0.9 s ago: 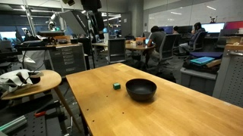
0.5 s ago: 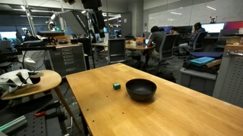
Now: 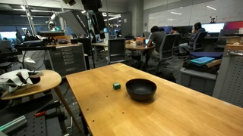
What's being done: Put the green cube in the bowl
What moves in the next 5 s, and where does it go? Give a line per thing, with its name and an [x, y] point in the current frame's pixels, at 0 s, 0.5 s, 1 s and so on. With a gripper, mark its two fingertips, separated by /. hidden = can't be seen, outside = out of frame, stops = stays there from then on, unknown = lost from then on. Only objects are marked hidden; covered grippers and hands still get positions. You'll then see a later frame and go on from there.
green cube: [117, 86] [117, 86] [117, 86] [117, 86] [117, 86] [116, 86] [116, 87] [118, 78] [125, 67] [132, 72] [138, 81]
gripper: [103, 38]/[98, 35] [108, 49]/[102, 46] [110, 63]/[105, 60] [116, 73]/[110, 69] [119, 83]/[113, 77] [120, 88]/[115, 83] [117, 88]/[114, 86] [119, 80]/[116, 78] [126, 68]/[123, 66] [138, 68]/[134, 66] [142, 83]/[138, 80]

